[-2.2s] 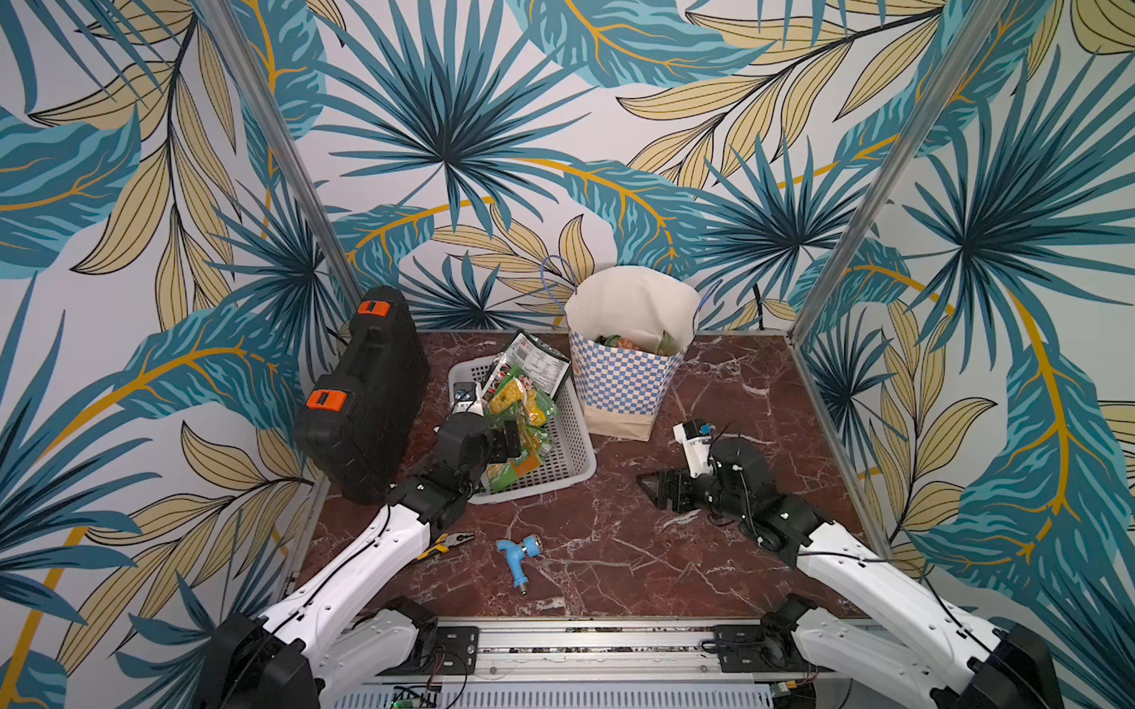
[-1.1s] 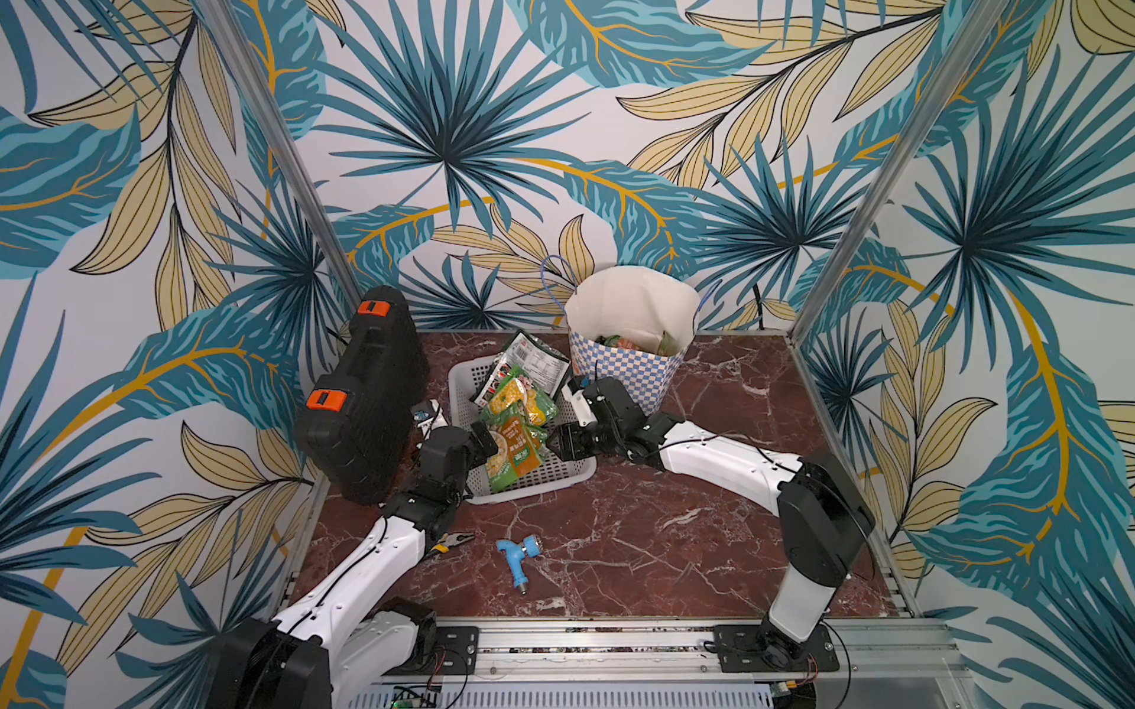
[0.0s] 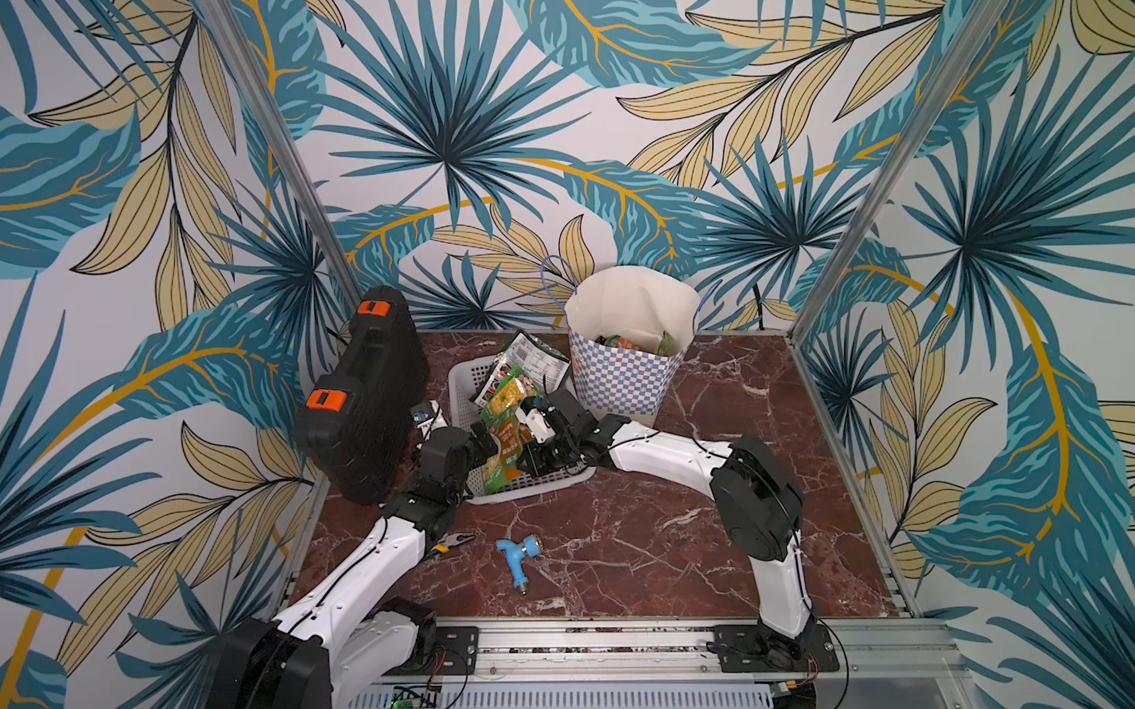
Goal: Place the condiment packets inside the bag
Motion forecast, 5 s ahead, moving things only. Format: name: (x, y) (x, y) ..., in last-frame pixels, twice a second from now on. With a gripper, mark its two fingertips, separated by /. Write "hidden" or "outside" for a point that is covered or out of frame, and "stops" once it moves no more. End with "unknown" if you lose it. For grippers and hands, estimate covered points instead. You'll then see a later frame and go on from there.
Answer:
white plastic basket: (521, 427) (521, 427) (521, 427) (521, 427) (521, 427) (521, 427) (521, 427) (521, 427) (519, 430) (505, 445) (497, 458)
green and orange packet: (505, 454) (507, 452) (553, 433) (581, 386) (607, 335) (615, 342) hidden hidden hidden hidden hidden
orange-labelled packet with food picture: (507, 438) (507, 438) (509, 443) (509, 443) (509, 443) (509, 443) (509, 443) (509, 443) (506, 445) (492, 459) (484, 471)
yellow packet with green back: (514, 404) (514, 404) (517, 404) (520, 404) (520, 404) (520, 404) (520, 404) (520, 404) (517, 407) (506, 421) (500, 430)
light green packet: (521, 401) (521, 401) (524, 401) (527, 402) (527, 402) (527, 402) (527, 402) (527, 402) (525, 404) (513, 417) (507, 427)
large white dark-edged packet: (523, 376) (523, 376) (523, 376) (523, 376) (523, 376) (523, 376) (523, 376) (523, 376) (521, 378) (512, 392) (507, 401)
robot's left gripper: (440, 442)/(482, 422) (438, 441)/(480, 421) (436, 440)/(478, 420) (439, 439)/(481, 421) (436, 442)/(478, 421) (435, 448)/(476, 426) (428, 456)/(469, 432) (431, 464)/(474, 440) (448, 499)/(477, 482) (430, 525)/(446, 512) (419, 537)/(446, 518)
robot's right gripper: (518, 466)/(521, 465) (519, 467)/(520, 467) (536, 435)/(537, 434) (561, 399)/(562, 398) (617, 317)/(618, 317) (617, 318)/(631, 316) (595, 352)/(617, 347) (601, 418)/(630, 408) (592, 469)/(618, 459) (587, 478)/(612, 468) (582, 484)/(607, 472)

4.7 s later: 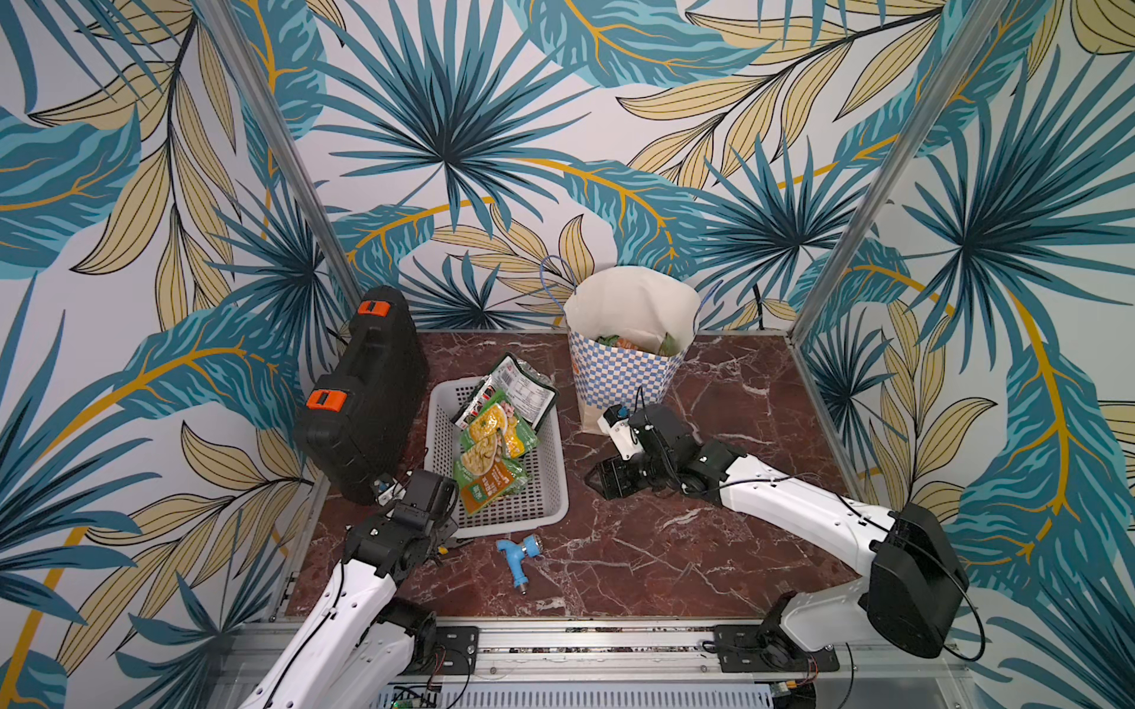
orange-labelled packet with food picture: (484, 470) (484, 472) (484, 473) (484, 473) (484, 473) (492, 460) (519, 414) (586, 341) (638, 301) hidden hidden
robot's left gripper: (421, 536)/(436, 523) (419, 512)/(457, 489) (432, 456)/(475, 436) (427, 463)/(471, 444) (426, 464)/(469, 443) (428, 464)/(471, 443) (426, 457)/(469, 438) (429, 455)/(472, 437) stops
robot's right gripper: (585, 481)/(611, 471) (571, 474)/(596, 462) (531, 469)/(549, 458) (506, 464)/(525, 455) (496, 466)/(513, 457) (508, 464)/(509, 464) (536, 416)/(537, 415) (613, 349)/(614, 348) (665, 310)/(666, 310) (650, 318)/(671, 314) (654, 355)/(690, 346)

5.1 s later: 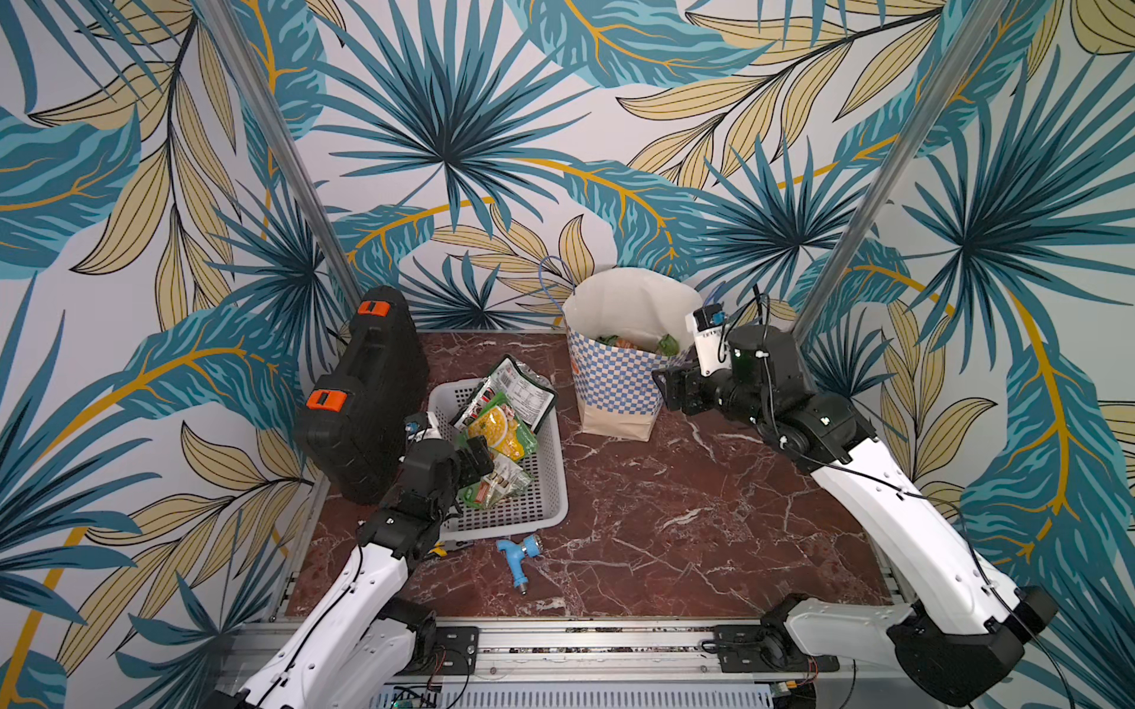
green, white and red packet: (493, 480) (493, 480) (493, 480) (486, 495) (477, 500) (476, 502) (479, 502) hidden hidden (630, 296) (651, 284)
robot's left gripper: (440, 456)/(483, 439) (472, 475)/(514, 452) (490, 486)/(525, 470) (495, 481)/(508, 475) (490, 486)/(515, 476) (496, 501)/(525, 495) (500, 495)/(502, 494) (501, 458)/(503, 458) (552, 404)/(554, 404) (638, 311)/(640, 311) (660, 285)/(662, 284)
robot's right gripper: (654, 374)/(693, 363) (660, 444)/(705, 432) stops

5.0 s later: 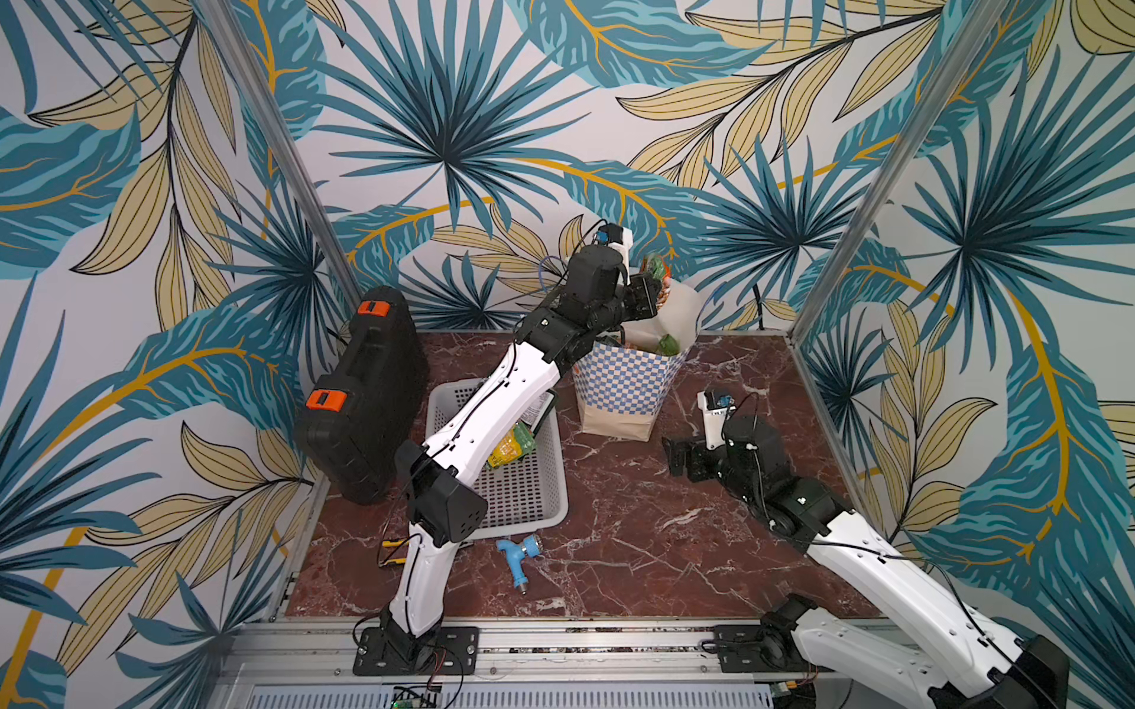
yellow packet with green back: (497, 436) (497, 436) (497, 436) (497, 436) (497, 436) (497, 436) (497, 436) (488, 440) (502, 437) (518, 474) (513, 500)
robot's left gripper: (660, 285)/(662, 285) (628, 328)/(643, 321) (588, 335)/(637, 330) (501, 402)/(553, 407) (453, 445)/(504, 442) (427, 457)/(472, 439) stops
robot's right gripper: (664, 439)/(710, 430) (663, 440)/(709, 432) (660, 440)/(706, 431) (649, 445)/(691, 434) (629, 448)/(667, 436) (564, 433)/(592, 422) (525, 434)/(545, 426) (516, 439)/(521, 437) (515, 425)/(515, 425) (520, 422)/(520, 421) (522, 442)/(539, 432)

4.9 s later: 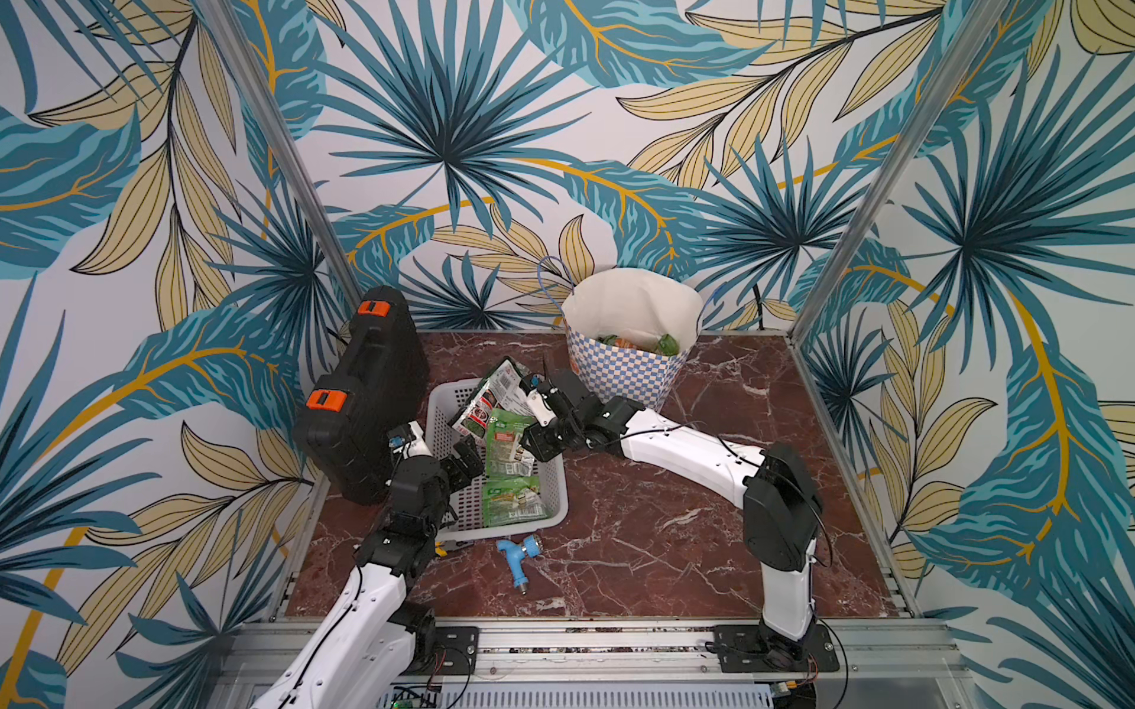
light green packet: (509, 445) (509, 445) (504, 444) (507, 418) (533, 362) (588, 315) (633, 291) hidden hidden hidden hidden
robot's right gripper: (522, 444)/(537, 435) (522, 433)/(544, 416) (519, 436)/(537, 418) (531, 436)/(532, 435) (551, 373)/(552, 372) (622, 323)/(623, 322) (641, 319)/(654, 318) (613, 341)/(637, 336) (556, 410)/(579, 395) (522, 393)/(547, 374) (514, 398)/(542, 373)

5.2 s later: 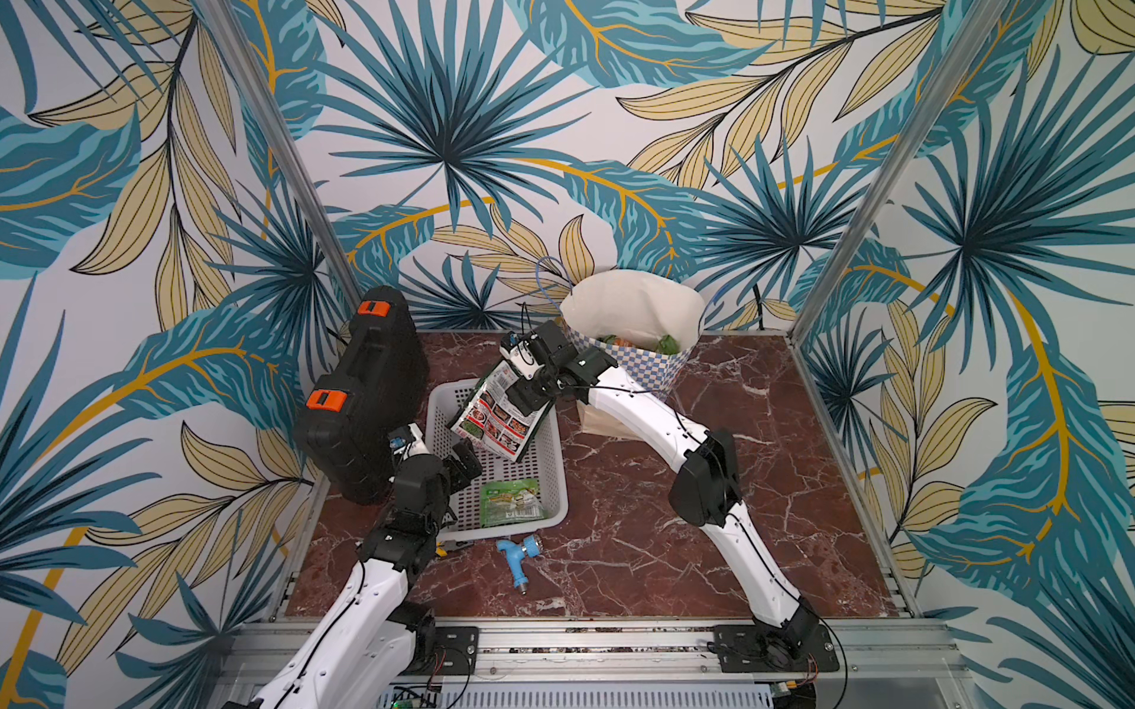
large white dark-edged packet: (504, 411) (500, 420) (520, 388) (547, 333) (607, 283) (658, 269) (643, 298) (641, 308) (648, 301) (635, 321) (634, 342)
robot's right gripper: (511, 399)/(538, 375) (518, 399)/(518, 398) (528, 379)/(528, 379) (546, 336)/(547, 336) (618, 284)/(619, 283) (673, 254)/(674, 254) (641, 282)/(642, 282) (635, 309)/(636, 309) (648, 296)/(649, 296) (639, 302)/(640, 302) (639, 318)/(642, 319)

